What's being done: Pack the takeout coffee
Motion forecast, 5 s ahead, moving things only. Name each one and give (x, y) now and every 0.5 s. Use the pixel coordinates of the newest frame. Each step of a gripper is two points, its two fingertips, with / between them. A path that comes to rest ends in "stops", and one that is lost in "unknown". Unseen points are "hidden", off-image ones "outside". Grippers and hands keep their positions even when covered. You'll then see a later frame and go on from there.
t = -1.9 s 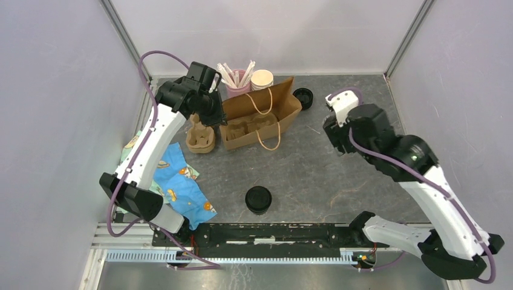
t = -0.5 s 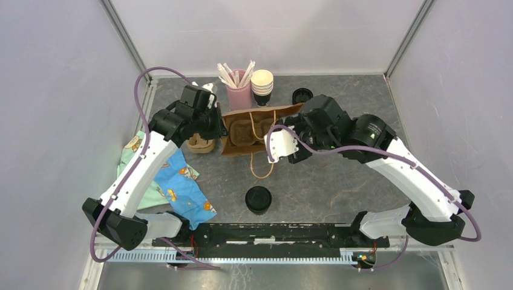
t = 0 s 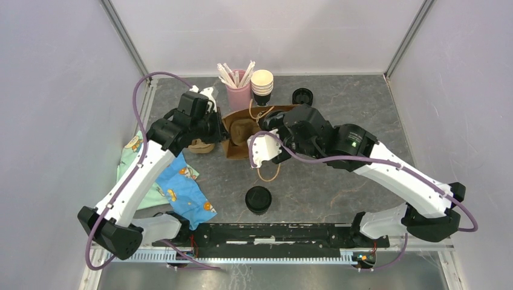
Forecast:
brown paper bag: (261, 131) (260, 139) (263, 136) (264, 139) (265, 140) (264, 138) (265, 140) stops
robot's left gripper: (230, 136)/(230, 136) (231, 144)/(231, 144) (233, 141)/(233, 141) (233, 144)/(233, 144) (237, 148)/(237, 148) (238, 153)/(238, 153) (235, 142)/(235, 142) (235, 143)/(235, 143) (235, 146)/(235, 146) stops
robot's right gripper: (283, 136)/(280, 115) (280, 145)/(272, 127) (274, 150)/(264, 133) (276, 151)/(268, 133) (283, 147)/(275, 130) (283, 146)/(274, 131) (267, 147)/(259, 131) (275, 141)/(269, 125) (287, 140)/(282, 123) (285, 139)/(280, 122) (282, 140)/(277, 124)

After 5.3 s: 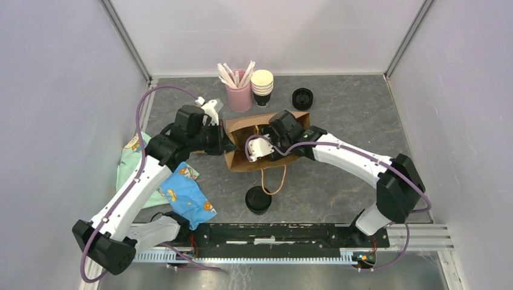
robot's left gripper: (236, 147)/(236, 147) (237, 148)/(237, 148) (237, 149)/(237, 149) (236, 150)/(236, 150) (237, 146)/(237, 146) (239, 148)/(239, 148) (240, 151)/(240, 151) (242, 154)/(242, 154) (242, 151)/(242, 151) (247, 150)/(247, 150) (243, 137)/(243, 137)
robot's right gripper: (282, 143)/(278, 127) (276, 139)/(274, 122) (275, 138)/(274, 121) (275, 137)/(274, 121) (273, 135)/(272, 119) (270, 138)/(270, 121) (275, 142)/(273, 125) (275, 144)/(272, 127) (271, 143)/(269, 126) (281, 153)/(280, 136) (284, 161)/(284, 144)

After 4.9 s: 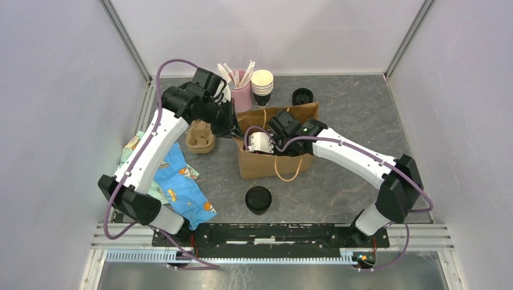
brown paper bag: (277, 143) (276, 141) (276, 140) (279, 141) (281, 141) (286, 136) (286, 134) (281, 139) (282, 143) (292, 138) (298, 135)
cardboard cup carrier: hidden hidden hidden hidden hidden (295, 139) hidden hidden (283, 149) hidden hidden
black lidded coffee cup: hidden hidden hidden hidden hidden (306, 141) (298, 141) (293, 149) (294, 157) hidden hidden
robot's left gripper: (244, 138)/(244, 138) (242, 135)/(242, 135) (242, 134)/(242, 134) (242, 134)/(242, 134) (243, 132)/(243, 132) (246, 127)/(246, 127) (248, 123)/(248, 123) (238, 120)/(249, 117) (230, 118)/(245, 114) (243, 115)/(255, 112) (251, 105)/(263, 102)
robot's right gripper: (285, 161)/(284, 144) (284, 159)/(284, 143) (283, 157)/(284, 141) (281, 153)/(285, 130) (279, 141)/(286, 117) (277, 130)/(292, 106) (264, 138)/(278, 117) (258, 144)/(269, 125) (257, 139)/(270, 122) (261, 132)/(276, 123) (268, 122)/(279, 128)

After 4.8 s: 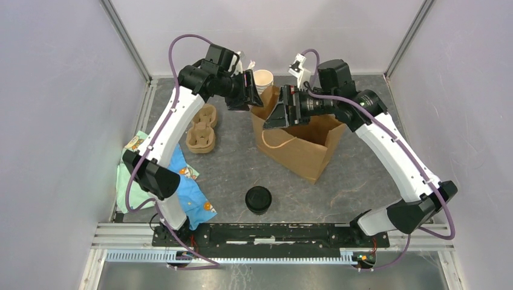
brown paper bag: (298, 135) (297, 134) (298, 134) (298, 134) (298, 134) (298, 134) (298, 134) (290, 132) (280, 129) (275, 128) (275, 128)
robot's left gripper: (250, 108)/(262, 105) (252, 104)/(263, 101) (255, 102)/(263, 100) (259, 103)/(267, 101) (262, 101)/(269, 99) (266, 99)/(269, 98) (266, 97)/(268, 97) (254, 99)/(254, 99) (236, 107)/(236, 107) (212, 113)/(227, 109) (194, 121)/(211, 115)
robot's right gripper: (264, 126)/(277, 125) (271, 114)/(276, 129) (274, 107)/(277, 123) (275, 107)/(275, 127) (279, 112)/(278, 132) (279, 123)/(279, 144) (286, 112)/(290, 108) (312, 132)/(332, 121) (286, 175)/(297, 152) (257, 210)/(270, 186) (252, 209)/(265, 189)

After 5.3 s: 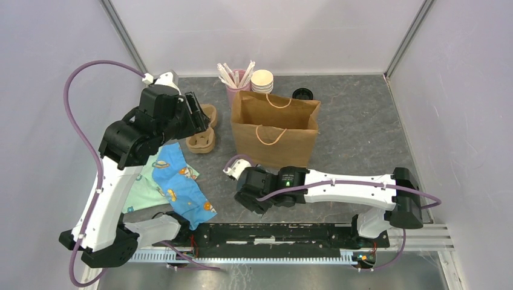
black lidded coffee cup: (258, 199) (258, 199) (258, 199) (258, 199) (258, 199) (258, 199) (258, 199) (258, 199) (258, 199) (261, 192) (268, 171)
robot's left gripper: (191, 124)/(208, 119) (193, 124)/(210, 119) (194, 124)/(211, 119) (194, 125)/(212, 120) (194, 125)/(212, 120) (195, 125)/(213, 120) (197, 125)/(215, 120) (198, 125)/(216, 120) (200, 124)/(218, 119) (203, 125)/(222, 120) (213, 118)/(231, 113)
robot's right gripper: (255, 206)/(267, 188) (251, 207)/(263, 189) (249, 206)/(262, 187) (252, 204)/(264, 187) (254, 206)/(265, 189) (254, 205)/(266, 188) (256, 207)/(268, 188) (256, 205)/(267, 188) (256, 205)/(267, 187) (259, 204)/(269, 187) (267, 194)/(276, 175)

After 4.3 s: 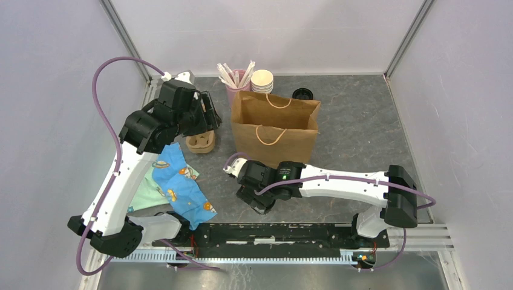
black lidded coffee cup: (258, 199) (266, 178) (274, 156) (271, 127) (267, 97) (264, 96) (262, 99) (260, 99) (253, 103) (252, 108) (253, 113)
robot's left gripper: (202, 125)/(220, 120) (209, 120)/(227, 115) (224, 111)/(240, 107) (227, 105)/(238, 102) (234, 102)/(242, 101) (237, 96)/(240, 96) (236, 98)/(242, 98) (239, 100)/(239, 100) stops
robot's right gripper: (257, 204)/(267, 187) (264, 197)/(273, 179) (283, 170)/(293, 147) (279, 103)/(302, 83) (271, 98)/(290, 79) (267, 107)/(283, 87) (266, 106)/(282, 87) (265, 107)/(281, 86) (257, 111)/(271, 91) (269, 116)/(279, 101) (275, 106)/(275, 106)

